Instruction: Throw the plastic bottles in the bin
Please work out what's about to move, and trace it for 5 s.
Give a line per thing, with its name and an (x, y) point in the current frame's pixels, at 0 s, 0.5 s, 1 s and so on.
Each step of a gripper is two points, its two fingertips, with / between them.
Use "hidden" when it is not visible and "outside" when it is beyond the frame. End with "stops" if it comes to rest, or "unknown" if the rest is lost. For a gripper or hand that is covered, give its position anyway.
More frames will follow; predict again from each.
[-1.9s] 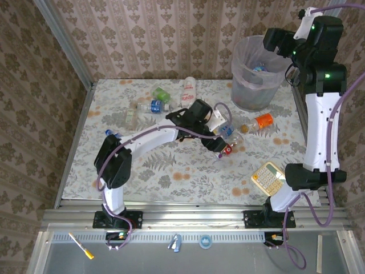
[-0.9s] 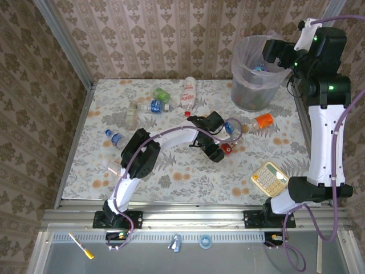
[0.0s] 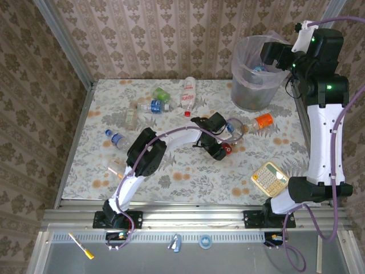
clear bottle with red label: (231, 146) (226, 145) (224, 131) (222, 118) (220, 104) (219, 103) (218, 102) (218, 101) (218, 102) (227, 92) (251, 67)
robot's left gripper: (216, 152)/(222, 158) (213, 154)/(216, 157) (213, 145)/(216, 149) (213, 127)/(216, 131) (209, 117)/(212, 121) (207, 116)/(210, 120) (207, 114)/(210, 118) (207, 114)/(210, 118) (207, 114)/(210, 119) (203, 103)/(215, 119) (200, 102)/(213, 117)
robot's right gripper: (267, 47)/(290, 50) (267, 48)/(289, 51) (262, 50)/(284, 54) (248, 55)/(264, 59) (225, 81)/(236, 87) (221, 86)/(232, 90) (221, 89)/(233, 92) (216, 94)/(228, 96) (217, 94)/(227, 96) (217, 94)/(228, 96) (227, 82)/(240, 83)

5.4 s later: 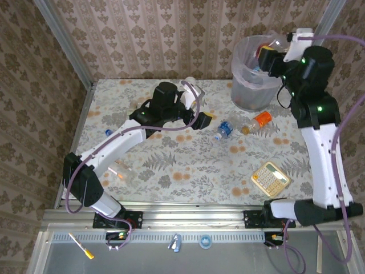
clear bottle with red label: (270, 48) (292, 33) (293, 29) (274, 44) (270, 67) (270, 67) (270, 67) (270, 67) (270, 67) (270, 67) hidden
clear bottle with blue label: (226, 128) (227, 129) (227, 129) (226, 129) (226, 130) (227, 129) (227, 129) (227, 128) (226, 126) (223, 119) (223, 100)
robot's left gripper: (198, 101)/(212, 117) (197, 102)/(211, 117) (196, 101)/(210, 116) (200, 110)/(214, 122) (204, 116)/(217, 127) (211, 122)/(224, 131) (217, 129)/(229, 137) (215, 132)/(225, 139) (215, 135)/(220, 138) (213, 130)/(217, 133) (210, 112)/(214, 116)
robot's right gripper: (266, 48)/(285, 48) (296, 26)/(319, 28) (300, 11)/(323, 15) (271, 32)/(293, 39) (273, 30)/(297, 35) (268, 34)/(291, 40) (263, 45)/(284, 50) (261, 51)/(283, 56) (260, 54)/(281, 58) (259, 54)/(279, 58) (245, 55)/(262, 60)

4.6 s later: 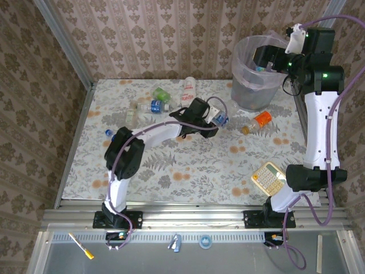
clear bottle with blue label: (223, 117) (223, 96) (224, 91) (224, 90) (224, 90) (228, 86) (244, 72) (259, 58) (296, 34) (312, 24) (291, 40)
robot's left gripper: (212, 128)/(216, 130) (210, 109)/(214, 113) (210, 106)/(215, 110) (211, 105)/(215, 109) (212, 104)/(216, 108) (210, 100)/(220, 111) (201, 99)/(216, 113) (199, 100)/(214, 113) stops
robot's right gripper: (258, 54)/(278, 59) (238, 60)/(254, 65) (228, 72)/(243, 76) (227, 77)/(241, 81) (225, 80)/(236, 83) (225, 80)/(235, 83) (232, 74)/(242, 76) (257, 55)/(271, 55) (301, 30)/(320, 33) (311, 24)/(331, 28) (305, 8)/(327, 11)

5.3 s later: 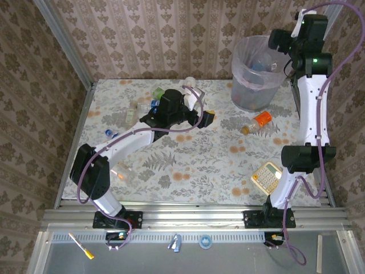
robot's left gripper: (198, 102)/(213, 114) (197, 101)/(213, 112) (201, 102)/(215, 114) (206, 105)/(219, 118) (205, 104)/(218, 118) (201, 103)/(215, 118) (194, 101)/(209, 116) (188, 99)/(205, 114) (183, 97)/(201, 112) stops
robot's right gripper: (277, 34)/(300, 38) (274, 38)/(298, 43) (271, 46)/(294, 51) (264, 74)/(283, 83) (261, 114)/(276, 126) (264, 111)/(274, 124) (261, 115)/(270, 129) (259, 117)/(267, 130) (259, 121)/(267, 132) (260, 125)/(266, 133) (261, 126)/(267, 134)

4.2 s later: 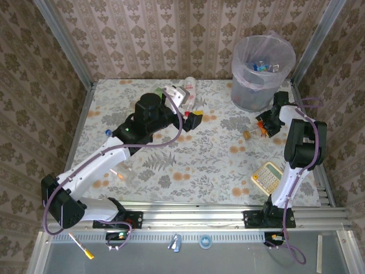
clear bottle with orange label and cap: (258, 129) (259, 129) (261, 129) (261, 128) (262, 125) (258, 121) (250, 118) (238, 105) (239, 77) (253, 49) (279, 22)
robot's right gripper: (260, 122)/(267, 133) (260, 126)/(267, 134) (261, 125)/(267, 134) (264, 121)/(270, 130) (265, 115)/(272, 124) (258, 110)/(266, 118) (248, 109)/(257, 114) (229, 100)/(238, 103) (230, 71)/(241, 72) (247, 42)/(262, 42) (275, 11)/(293, 13)

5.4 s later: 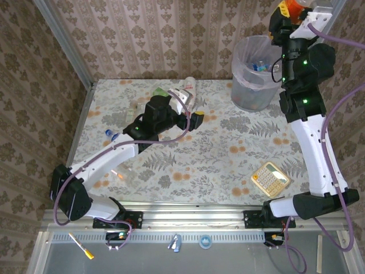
clear bottle with red label: (271, 68) (271, 68) (271, 68) (270, 68) (268, 66) (265, 64) stops
clear bottle with orange label and cap: (291, 13) (297, 11) (297, 11) (281, 29) (255, 59) (248, 67) stops
robot's left gripper: (184, 101)/(202, 113) (184, 101)/(202, 113) (184, 101)/(202, 113) (181, 100)/(200, 112) (177, 99)/(196, 111) (174, 102)/(193, 113) (167, 106)/(187, 115) (143, 120)/(164, 117) (122, 162)/(140, 150) (116, 179)/(132, 164) (122, 179)/(131, 170)
robot's right gripper: (286, 3)/(305, 5) (293, 1)/(313, 3) (294, 1)/(314, 3) (289, 0)/(304, 4) (273, 22)/(290, 29) (276, 18)/(296, 25) (268, 25)/(291, 32) (267, 26)/(290, 31) (266, 31)/(289, 37) (264, 36)/(287, 41) (263, 39)/(285, 43)

